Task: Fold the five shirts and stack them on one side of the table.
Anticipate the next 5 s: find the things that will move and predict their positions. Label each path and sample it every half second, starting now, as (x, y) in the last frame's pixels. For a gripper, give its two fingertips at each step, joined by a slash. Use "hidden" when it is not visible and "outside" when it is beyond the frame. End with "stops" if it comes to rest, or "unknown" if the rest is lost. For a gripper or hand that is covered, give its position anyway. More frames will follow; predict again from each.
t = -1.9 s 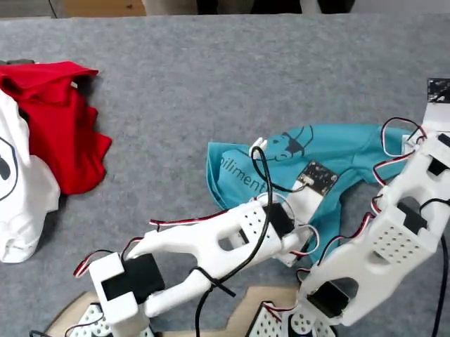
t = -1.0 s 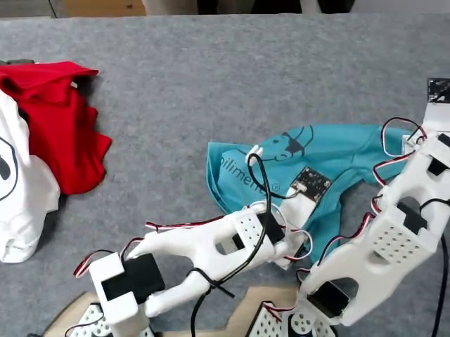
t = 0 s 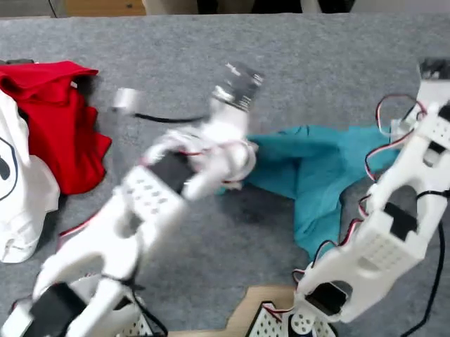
teal T-shirt: (315, 171) (308, 146) (275, 171) (249, 172) (240, 170) (240, 169) (240, 169) (240, 169) (240, 169) (241, 166) (241, 165)
left gripper: (236, 148)/(240, 152) (146, 94)/(155, 98) (130, 132)/(139, 134) (128, 130)/(135, 131) (133, 130)/(138, 129) stops
right gripper: (397, 138)/(402, 140) (437, 81)/(444, 84) (380, 100)/(386, 103) (328, 125)/(333, 125) (315, 124)/(320, 124) (322, 112)/(334, 108) (322, 115)/(334, 103) (309, 126)/(314, 110) (302, 122)/(305, 114) (300, 112)/(303, 108) (298, 105)/(302, 102)

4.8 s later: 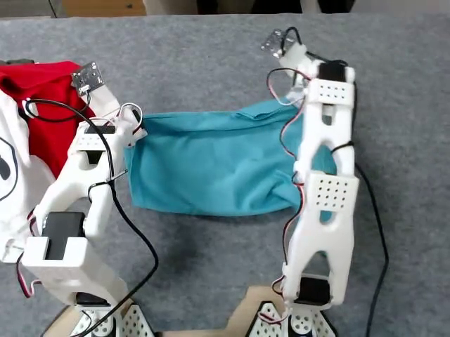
teal T-shirt: (241, 165) (241, 164) (241, 164) (240, 164) (239, 165) (240, 164) (242, 165) (243, 169) (244, 173) (246, 179) (248, 187)
right gripper: (299, 107)/(302, 103) (297, 104)/(302, 101) (296, 100)/(301, 98) (289, 105)/(294, 103) (283, 110)/(288, 107) (290, 103)/(295, 101) (296, 111)/(301, 110) (299, 139)/(304, 140) (302, 168)/(307, 170) (313, 176)/(321, 175) (329, 166)/(345, 156)

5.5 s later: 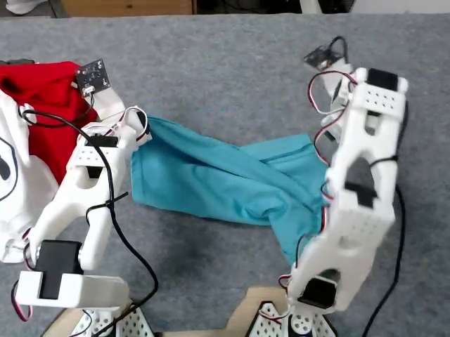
teal T-shirt: (248, 187) (250, 188) (250, 188) (250, 188) (250, 187) (249, 183) (246, 175) (246, 171) (247, 171) (251, 176) (255, 180)
left gripper: (139, 126)/(144, 124) (142, 135)/(147, 133) stops
right gripper: (326, 142)/(337, 127) (324, 143)/(327, 123) (319, 146)/(322, 127) (316, 149)/(318, 130) (312, 146)/(314, 134) (302, 133)/(304, 128) (286, 113)/(287, 108) (285, 114)/(288, 109) (296, 132)/(299, 128) (309, 170)/(312, 164) (330, 193)/(335, 178)

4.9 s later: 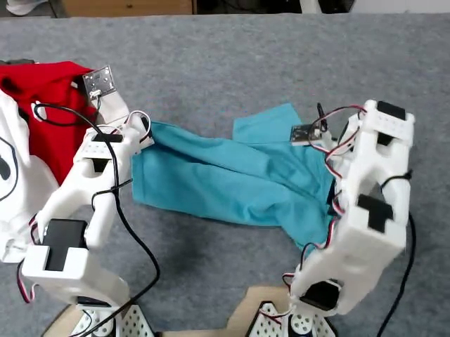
teal T-shirt: (255, 180) (255, 180) (255, 180) (255, 178) (254, 173) (259, 174) (268, 178) (278, 183) (269, 189) (248, 195) (230, 202)
left gripper: (143, 133)/(148, 132) (143, 133)/(148, 132) (143, 133)/(148, 132) (143, 133)/(148, 132) (143, 133)/(148, 132) (125, 127)/(131, 126) (94, 115)/(102, 117) (64, 104)/(73, 107) (67, 107)/(77, 110) (94, 119)/(103, 121) (118, 134)/(126, 135)
right gripper: (328, 202)/(333, 188) (315, 158)/(321, 142) (286, 131)/(294, 117) (287, 121)/(295, 111) (294, 102)/(299, 97) (324, 105)/(329, 103) (369, 122)/(376, 122) (414, 139)/(423, 141) (404, 151)/(413, 152) (358, 159)/(366, 158) (313, 169)/(319, 166)

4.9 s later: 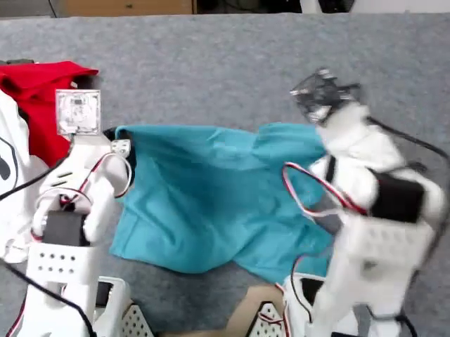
teal T-shirt: (232, 200) (225, 207) stops
left gripper: (115, 129)/(124, 131) (130, 154)/(136, 155) (143, 183)/(148, 184) (144, 183)/(150, 184) stops
right gripper: (321, 166)/(328, 163) (287, 181)/(293, 178) (262, 197)/(268, 194) (269, 191)/(277, 187) (276, 185)/(287, 180) (283, 179)/(296, 173) (279, 186)/(291, 184) (274, 194)/(286, 196) (270, 194)/(281, 201) (274, 197)/(280, 199) (271, 195)/(280, 197)

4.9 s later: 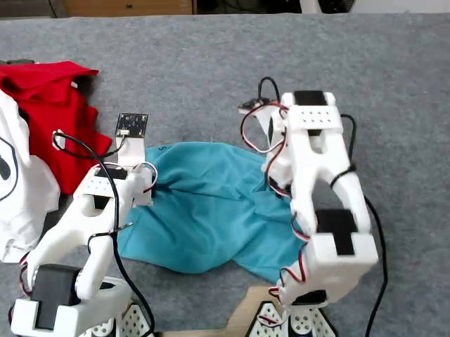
teal T-shirt: (222, 210) (222, 210) (222, 210) (222, 210) (222, 210) (222, 210) (224, 209) (229, 207) (239, 181) (290, 161) (271, 223)
left gripper: (148, 183)/(153, 183) (148, 183)/(153, 183) (148, 183)/(153, 183) (148, 183)/(153, 183) (148, 183)/(153, 183) (148, 183)/(153, 183) (149, 178)/(155, 179) (153, 166)/(158, 167) (131, 77)/(140, 79) (0, 91)/(10, 93) (11, 162)/(24, 166)
right gripper: (274, 194)/(281, 197) (263, 201)/(276, 197) (266, 206)/(280, 204) (268, 201)/(280, 204) (269, 201)/(279, 206) (271, 202)/(278, 206) (282, 191)/(287, 192) (306, 162)/(312, 159) (376, 109)/(386, 106) (449, 144)/(449, 148) (449, 211)/(449, 217)

